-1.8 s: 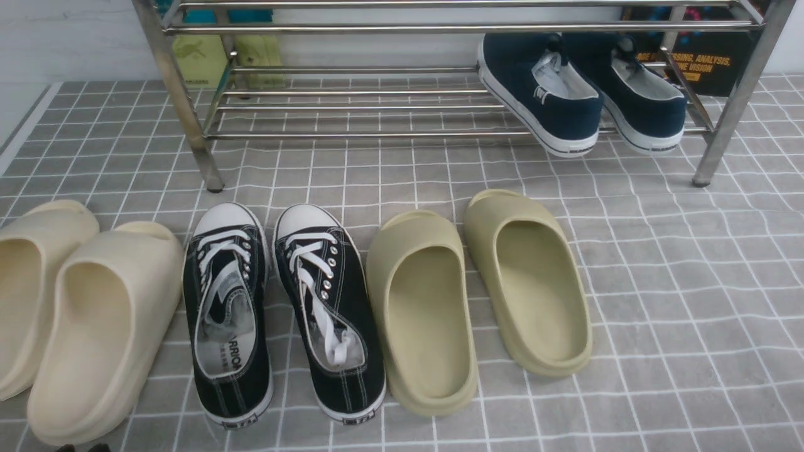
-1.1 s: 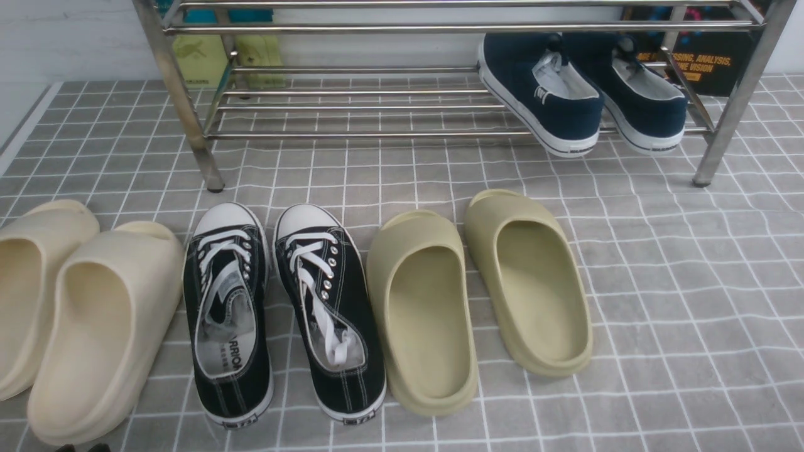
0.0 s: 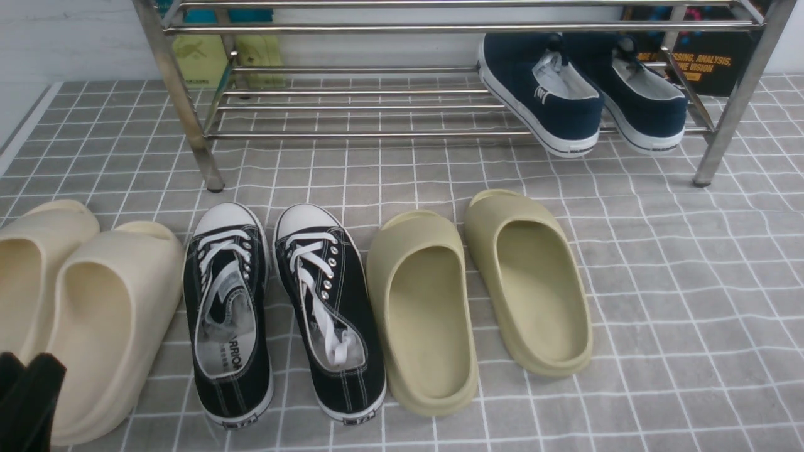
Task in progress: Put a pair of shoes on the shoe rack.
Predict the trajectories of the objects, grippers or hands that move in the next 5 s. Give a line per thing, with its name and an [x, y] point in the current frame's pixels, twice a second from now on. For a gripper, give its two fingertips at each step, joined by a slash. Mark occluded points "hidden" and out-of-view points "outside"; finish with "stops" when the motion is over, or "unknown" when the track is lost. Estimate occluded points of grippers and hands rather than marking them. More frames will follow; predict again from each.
black canvas sneaker: [229, 314] [229, 314] [229, 314] [229, 314] [231, 299] [249, 203] [274, 114] [281, 90] stops
robot's left gripper: [8, 366]/[43, 367] outside [66, 219]/[66, 219] [181, 311]/[224, 293] [221, 319]/[221, 319] [226, 192]/[227, 192] [273, 95]/[273, 95] [262, 81]/[282, 76] [219, 57]/[255, 48] [290, 215]/[329, 209] [305, 326]/[349, 319]

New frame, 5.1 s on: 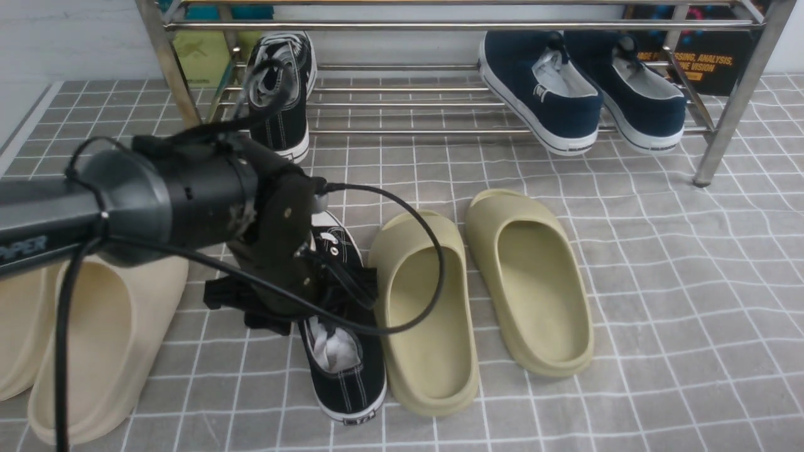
black canvas sneaker: [330, 313] [315, 294] [350, 127] [353, 105] [352, 90] [350, 84] [356, 85] [361, 89] stops
robot's left gripper: [306, 332]/[345, 326] [313, 297]/[319, 297] [348, 127]/[353, 127] [356, 101]/[360, 100] [349, 89]/[354, 88] [340, 70]/[366, 65] [356, 84]/[358, 83] [356, 79]/[364, 75] [307, 53]/[337, 46] [289, 19]/[289, 19] [142, 90]/[142, 90]

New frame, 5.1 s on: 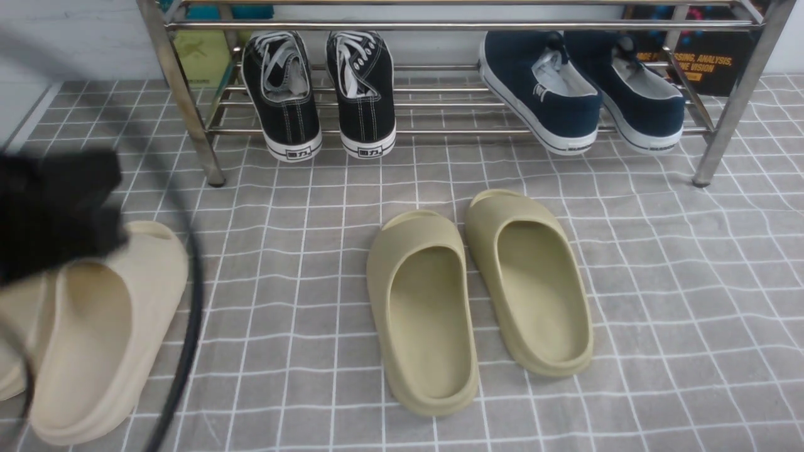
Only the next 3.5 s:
robot's left gripper: [114, 163]/[114, 163] [149, 406]/[149, 406] [72, 414]/[72, 414] outside stops

